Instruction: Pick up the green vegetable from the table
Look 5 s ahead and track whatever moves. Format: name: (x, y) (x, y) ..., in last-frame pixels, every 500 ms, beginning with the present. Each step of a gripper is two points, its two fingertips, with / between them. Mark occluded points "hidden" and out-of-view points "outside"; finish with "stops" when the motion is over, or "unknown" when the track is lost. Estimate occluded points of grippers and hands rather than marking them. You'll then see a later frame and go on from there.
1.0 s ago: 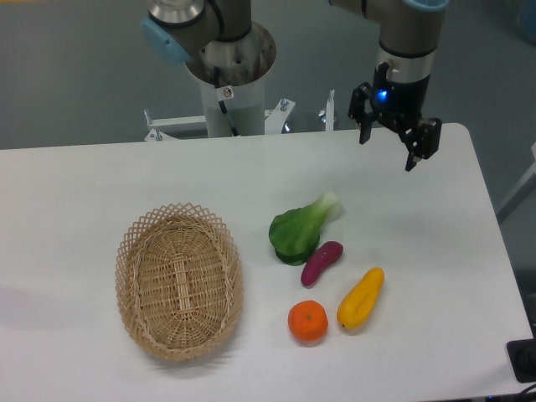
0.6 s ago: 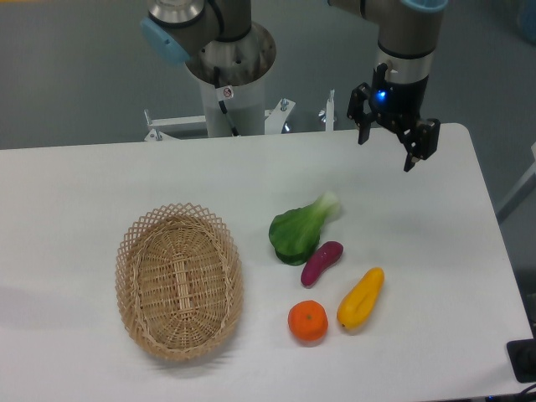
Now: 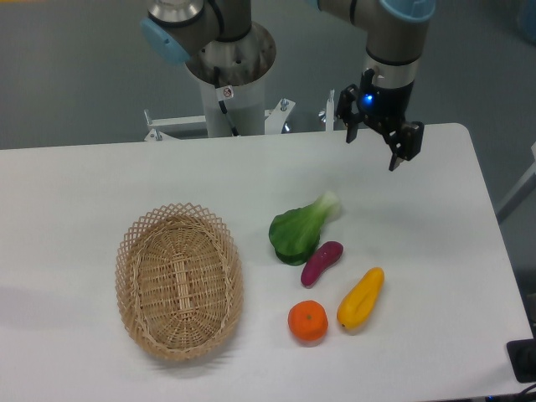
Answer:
green bok choy: (301, 229) (301, 229) (301, 229) (301, 229) (301, 229) (302, 230) (306, 229) (308, 214) (310, 214) (308, 221) (308, 224)
gripper: (392, 167)/(352, 142) (366, 168)/(330, 143) (352, 186)/(320, 163) (347, 210)/(317, 186) (336, 214)/(308, 188) (331, 213)/(316, 199) (335, 211)/(325, 202) (339, 192)/(329, 182) (343, 192)/(330, 183) (336, 199)/(321, 191) (340, 199)/(324, 191)

